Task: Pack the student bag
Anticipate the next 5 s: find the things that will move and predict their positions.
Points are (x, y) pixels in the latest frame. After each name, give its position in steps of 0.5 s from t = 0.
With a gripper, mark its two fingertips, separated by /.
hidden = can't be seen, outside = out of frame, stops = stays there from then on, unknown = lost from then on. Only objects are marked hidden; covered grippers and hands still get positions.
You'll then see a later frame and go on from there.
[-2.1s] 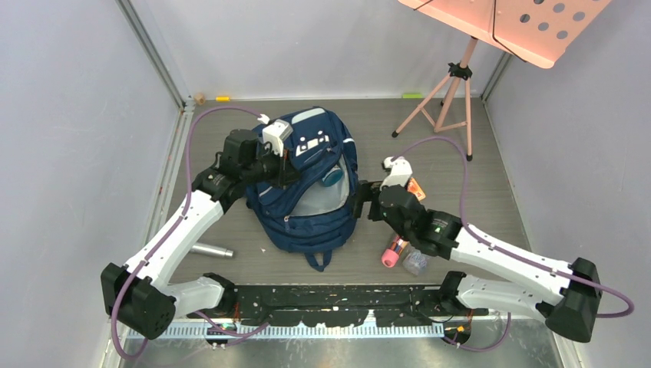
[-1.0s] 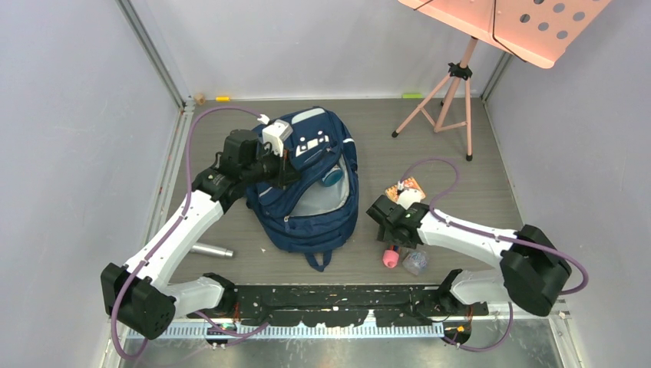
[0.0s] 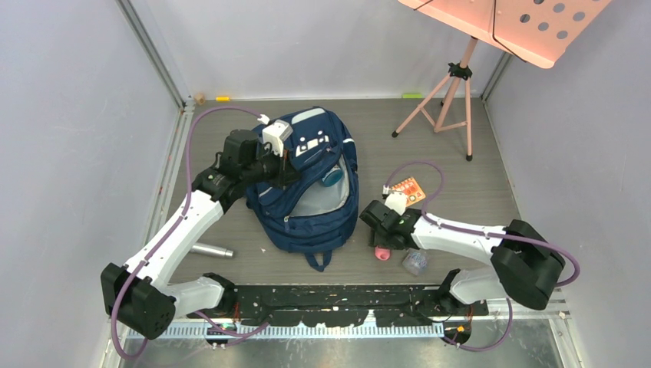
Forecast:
tube with pink cap: (384, 243) (359, 227) (334, 211) (322, 199) (321, 195) (320, 193) hidden (307, 208) (306, 211) stops
robot's right gripper: (375, 241)/(389, 243) (363, 224)/(377, 224) (325, 218)/(338, 215) (311, 195)/(330, 189) (328, 204)/(342, 201) (320, 202)/(328, 200) (303, 189)/(317, 187) (329, 203)/(357, 199) (393, 216)/(425, 225) (407, 250)/(436, 267) (404, 252)/(427, 266)

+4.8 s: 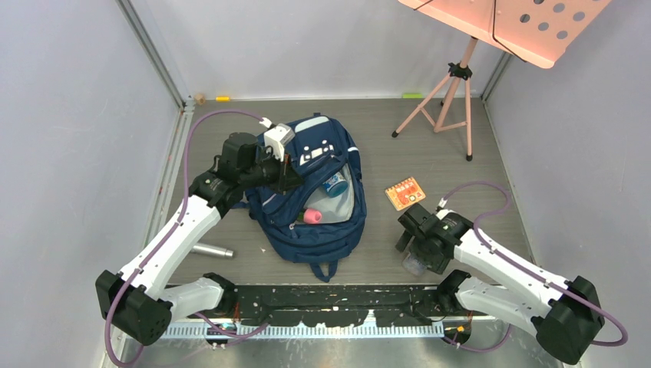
small clear plastic container: (415, 262) (410, 260) (387, 212) hidden hidden hidden hidden hidden hidden hidden hidden
robot's left gripper: (301, 178)/(302, 179) (301, 178)/(302, 179) (301, 178)/(302, 179) (301, 178)/(302, 179) (300, 178)/(301, 178) (300, 177)/(301, 178) (311, 185)/(312, 186) (313, 201)/(329, 215) (265, 197)/(291, 199) (251, 214)/(274, 204) (263, 218)/(277, 208)
robot's right gripper: (403, 252)/(428, 267) (405, 253)/(421, 262) (383, 208)/(399, 215) (323, 192)/(338, 194) (294, 199)/(312, 200) (299, 204)/(322, 203) (339, 204)/(363, 204) (359, 201)/(385, 201) (353, 209)/(375, 207) (303, 237)/(324, 229) (284, 244)/(301, 238)

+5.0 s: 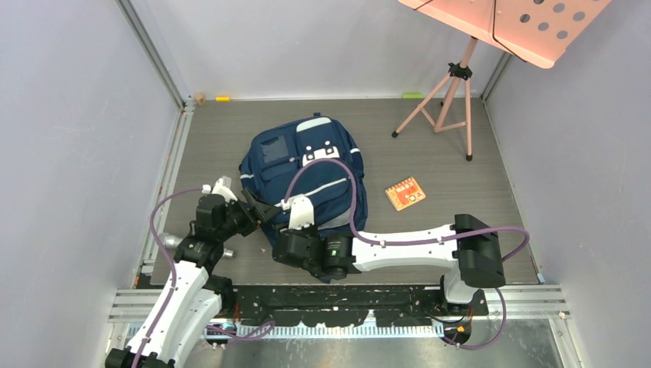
robot's left gripper: (264, 218)/(277, 208) (268, 218)/(279, 210) (273, 214)/(274, 213) (272, 210)/(273, 209) (269, 203)/(271, 203) (264, 199)/(273, 195) (257, 212)/(273, 204) (265, 222)/(276, 215) (268, 228)/(279, 221) (267, 239)/(278, 230) (275, 236)/(277, 234)
robot's right gripper: (284, 244)/(301, 238) (292, 243)/(304, 238) (301, 239)/(302, 239) (309, 237)/(309, 237) (326, 231)/(326, 231) (339, 223)/(339, 223) (333, 227)/(339, 226) (332, 229)/(341, 227) (331, 229)/(344, 226) (341, 226)/(344, 225) (343, 224)/(346, 224)

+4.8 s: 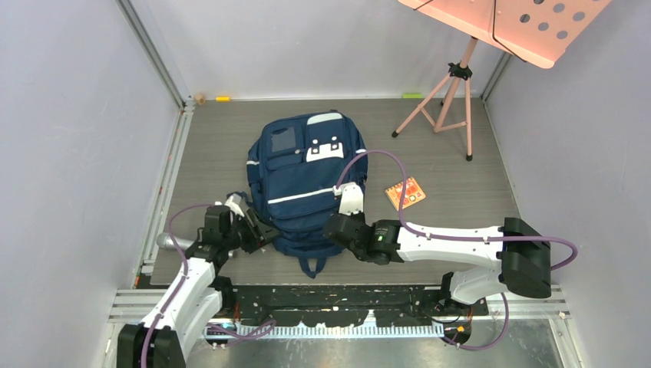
navy blue backpack: (307, 184) (313, 176) (320, 170) (320, 170) (320, 170) (320, 170) (321, 167) (315, 170) (311, 170) (309, 172) (308, 174)
robot's left gripper: (271, 239)/(280, 232) (268, 219)/(269, 218) (253, 194)/(263, 187) (274, 214)/(292, 210) (279, 231)/(300, 225) (287, 231)/(303, 225) (287, 221)/(289, 220) (269, 223)/(271, 222) (265, 223)/(267, 222) (251, 221)/(266, 213) (244, 193)/(269, 184)
robot's right gripper: (342, 226)/(344, 225) (355, 213)/(357, 212) (360, 200)/(362, 199) (360, 200)/(362, 199) (359, 200)/(361, 200) (359, 200)/(361, 200) (368, 193)/(371, 193) (369, 182)/(371, 182) (370, 170)/(372, 169) (376, 163)/(392, 163) (364, 168)/(382, 164)

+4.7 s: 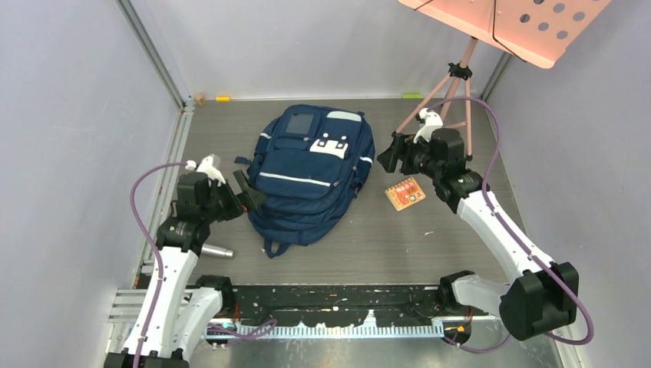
navy blue backpack: (308, 174) (308, 174) (308, 174) (308, 174) (308, 174) (308, 174) (308, 174) (307, 174) (308, 178) (291, 178) (294, 182)
robot's left gripper: (240, 205)/(265, 195) (242, 178)/(263, 165) (251, 174)/(268, 162) (262, 174)/(267, 171) (262, 174)/(266, 171) (263, 174)/(266, 171) (263, 173)/(265, 172) (260, 173)/(263, 171) (258, 173)/(260, 172) (249, 188)/(252, 187) (244, 194)/(247, 192)
robot's right gripper: (378, 158)/(398, 157) (339, 180)/(356, 172) (324, 181)/(340, 172) (322, 202)/(333, 193) (330, 195)/(345, 186) (322, 199)/(333, 193) (323, 201)/(325, 200) (319, 208)/(322, 207) (311, 219)/(313, 218) (327, 207)/(329, 206) (321, 231)/(323, 230)

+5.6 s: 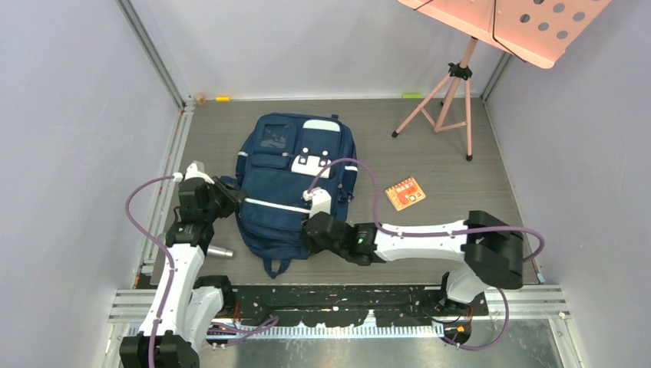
navy blue backpack: (294, 184) (290, 178) stops
robot's left gripper: (242, 195)/(244, 193) (243, 192)/(246, 191) (273, 198)/(275, 197) (274, 198)/(277, 197) (257, 194)/(276, 188) (261, 186)/(271, 182) (258, 185)/(270, 181) (266, 188)/(266, 188) (262, 186)/(262, 186) (251, 184)/(269, 179) (292, 189)/(311, 204)
robot's right gripper: (301, 238)/(303, 237) (301, 232)/(304, 231) (330, 202)/(332, 202) (304, 215)/(306, 214) (300, 216)/(303, 215) (301, 217)/(303, 216) (302, 217)/(304, 216) (300, 219)/(303, 218) (276, 224)/(279, 223) (271, 223)/(288, 212) (349, 173)/(376, 172)

